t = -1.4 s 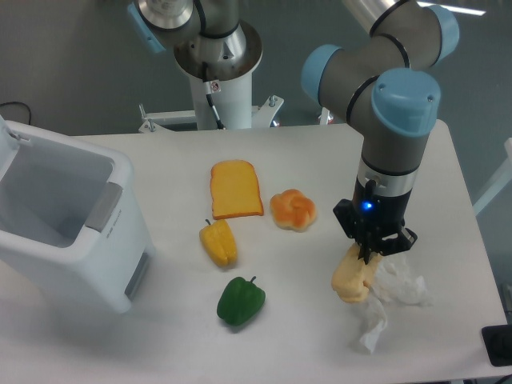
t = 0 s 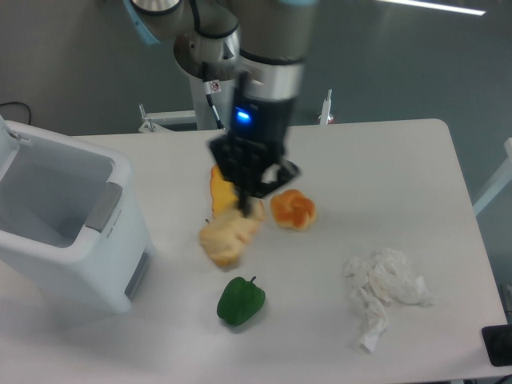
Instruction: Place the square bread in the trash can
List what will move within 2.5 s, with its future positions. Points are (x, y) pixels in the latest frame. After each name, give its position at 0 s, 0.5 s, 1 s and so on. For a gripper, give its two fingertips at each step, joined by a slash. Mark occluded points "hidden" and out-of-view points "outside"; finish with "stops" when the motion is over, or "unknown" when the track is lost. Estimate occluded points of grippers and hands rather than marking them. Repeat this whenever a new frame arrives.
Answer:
pale beige bread piece: (230, 232) (106, 201) (46, 182) (65, 212) (74, 225) (74, 225)
gripper: (244, 211)/(243, 211) (126, 183)/(125, 182) (62, 166)/(50, 154) (72, 178)/(38, 143) (189, 187)/(146, 161) (330, 239)/(288, 211)

